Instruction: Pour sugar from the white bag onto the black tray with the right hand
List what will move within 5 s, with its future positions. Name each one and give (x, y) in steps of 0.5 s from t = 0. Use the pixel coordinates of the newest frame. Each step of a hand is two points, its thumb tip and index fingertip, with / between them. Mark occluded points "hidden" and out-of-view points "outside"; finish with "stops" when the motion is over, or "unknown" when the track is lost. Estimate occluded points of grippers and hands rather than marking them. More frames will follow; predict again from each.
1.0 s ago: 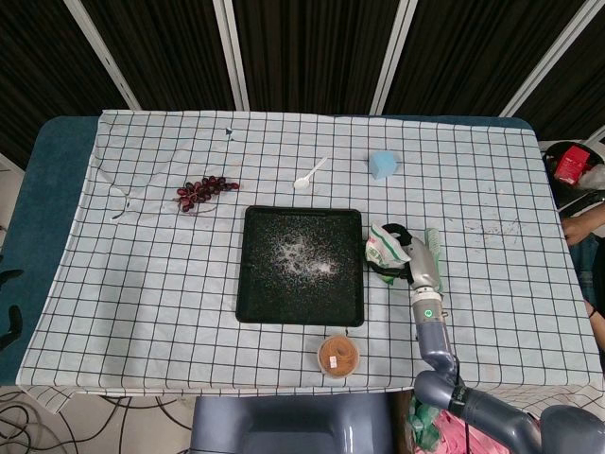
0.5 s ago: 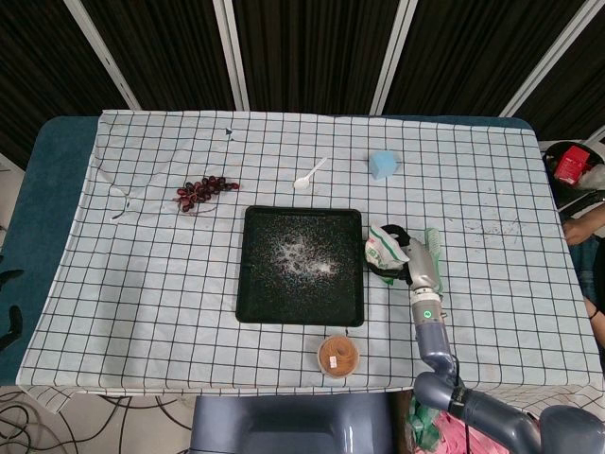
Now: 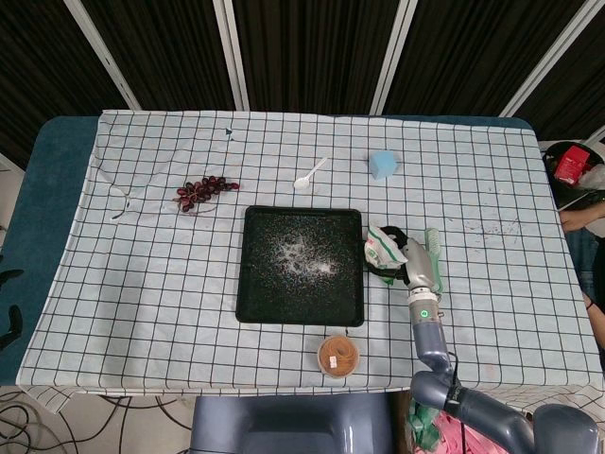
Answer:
white and green sugar bag: (384, 253) (387, 252) (388, 245) (389, 249) (383, 256) (375, 268) (374, 267) (376, 270) stops
right robot hand: (368, 264)/(376, 233) (370, 258)/(379, 235) (372, 251)/(385, 227) (374, 260)/(379, 228) (376, 269)/(371, 236) (371, 282)/(362, 249) (376, 281)/(365, 249) (380, 288)/(369, 255) (385, 286)/(370, 256) (387, 283)/(370, 256) (386, 281)/(368, 255)

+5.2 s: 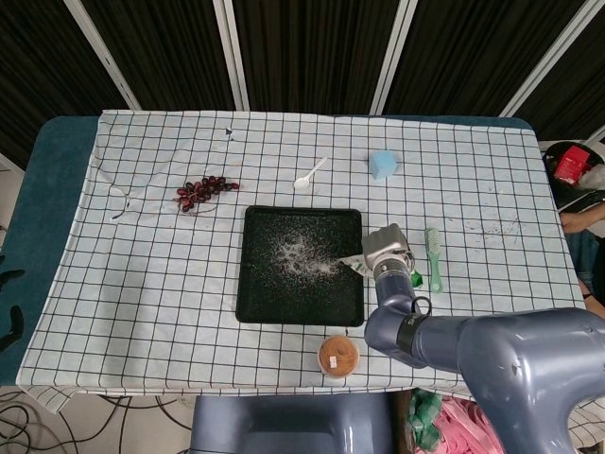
white and green sugar bag: (379, 268) (360, 266) (348, 256) (372, 245) (383, 240) (382, 246) (382, 253) (383, 257) stops
right robot hand: (385, 280)/(368, 254) (366, 282)/(352, 252) (347, 268)/(344, 238) (364, 258)/(364, 226) (369, 248)/(377, 219) (368, 253)/(377, 227) (368, 260)/(376, 232) (369, 264)/(376, 235) (370, 267)/(372, 234) (375, 268)/(375, 233) (394, 267)/(394, 230)

